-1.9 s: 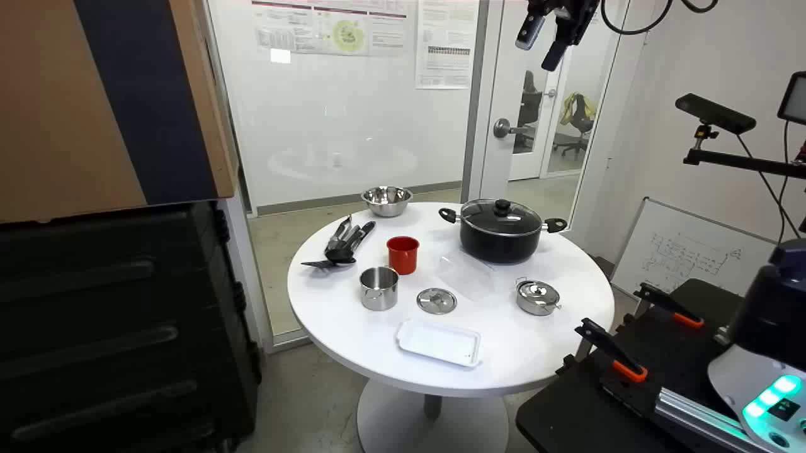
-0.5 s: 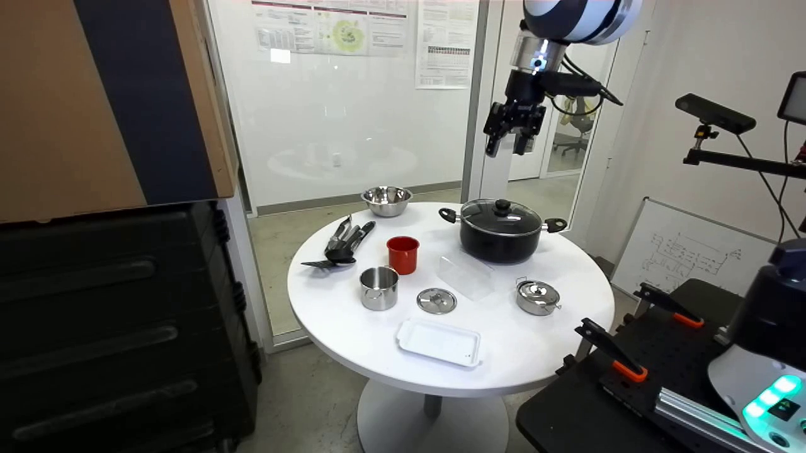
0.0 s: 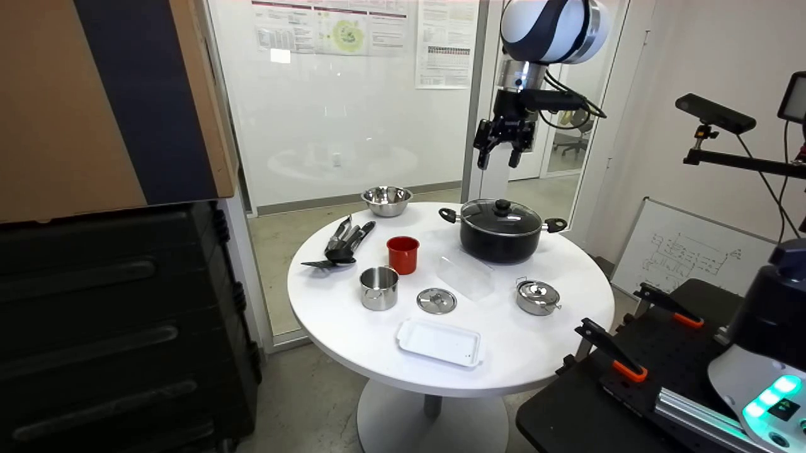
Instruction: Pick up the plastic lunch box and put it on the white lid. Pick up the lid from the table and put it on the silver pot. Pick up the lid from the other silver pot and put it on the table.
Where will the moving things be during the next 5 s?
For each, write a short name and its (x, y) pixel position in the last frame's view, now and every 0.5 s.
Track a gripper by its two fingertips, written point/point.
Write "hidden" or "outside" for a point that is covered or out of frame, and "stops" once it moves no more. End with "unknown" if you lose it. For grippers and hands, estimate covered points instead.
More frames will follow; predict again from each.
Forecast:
gripper: (511, 167)/(483, 170) (511, 167)/(483, 170) (517, 198)/(491, 205) (511, 225)/(488, 234) (505, 227)/(484, 238) (500, 233)/(480, 244) (492, 245)/(472, 257) (481, 251)/(462, 264) (482, 253)/(461, 265) (481, 256)/(459, 268) (479, 260)/(457, 271)

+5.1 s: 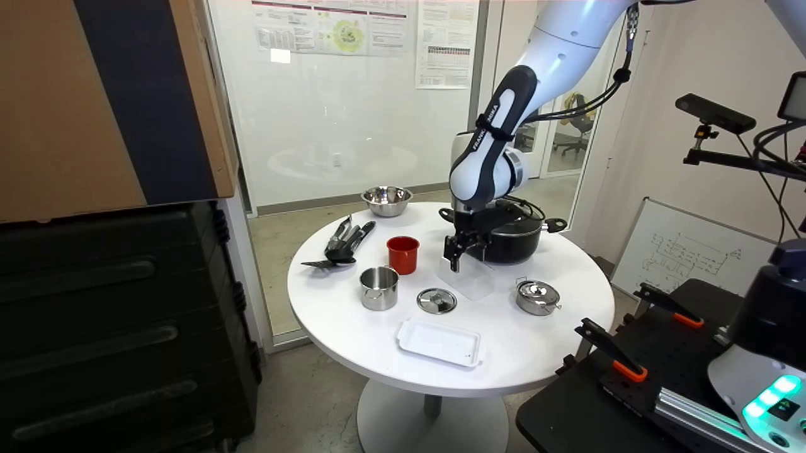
clear plastic lunch box: (466, 276) (466, 276) (465, 274) (462, 278) (458, 287) (454, 295) (451, 304) (449, 313) (455, 323) stops
gripper: (479, 260)/(456, 271) (479, 265)/(457, 276) (478, 265)/(457, 275) (476, 256)/(456, 267) (473, 261)/(459, 277) (459, 281)/(453, 304) (455, 290)/(451, 315) (451, 298)/(449, 324) (455, 307)/(454, 335) stops

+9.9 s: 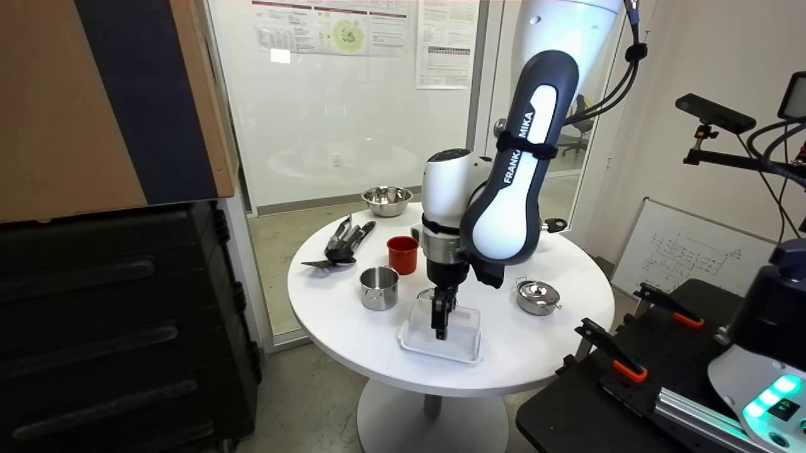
gripper: (449, 309)/(440, 338) (441, 299)/(432, 326) (436, 276)/(424, 298) (448, 245)/(443, 267) (449, 245)/(452, 267) (449, 250)/(452, 273) (452, 272)/(451, 294) (445, 277)/(442, 299) (444, 282)/(438, 303) stops

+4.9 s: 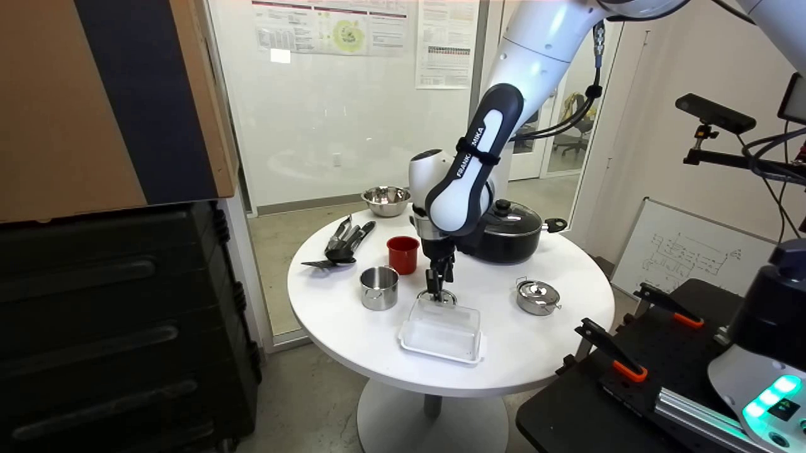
round silver lid: (436, 301) (436, 301) (436, 301) (435, 299) (430, 287) (419, 270) (400, 264) (390, 269) (381, 274) (373, 277) (370, 277)
gripper: (449, 282)/(440, 302) (447, 289)/(440, 303) (442, 298)/(441, 300) (442, 298)/(441, 298) (435, 283)/(435, 283) (426, 268)/(426, 268) (405, 260)/(405, 260) (397, 264)/(397, 264) (388, 271)/(388, 272) (381, 272)/(380, 272) (378, 272)/(378, 272)

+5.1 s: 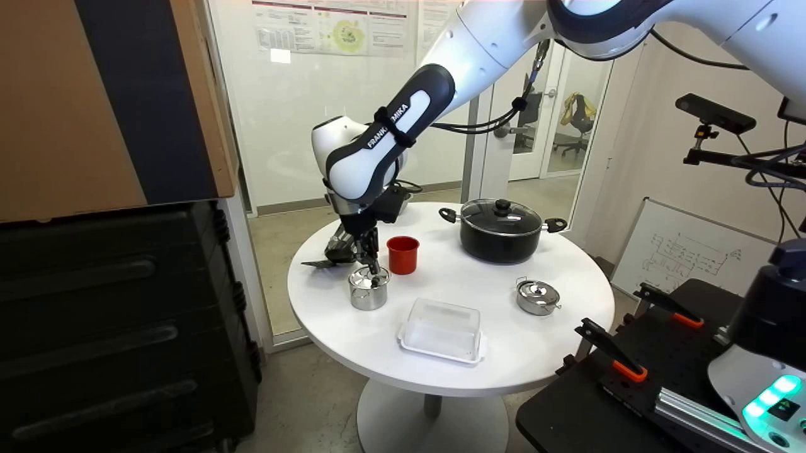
gripper: (377, 272)/(377, 272) (375, 273)/(375, 273) (374, 272)/(374, 272) (376, 273)/(376, 274) (379, 268)/(374, 281) (385, 252)/(377, 273) (432, 253)/(427, 273) (454, 256)/(451, 276) (455, 258)/(450, 277) (480, 259)/(472, 273) (483, 259)/(476, 272)

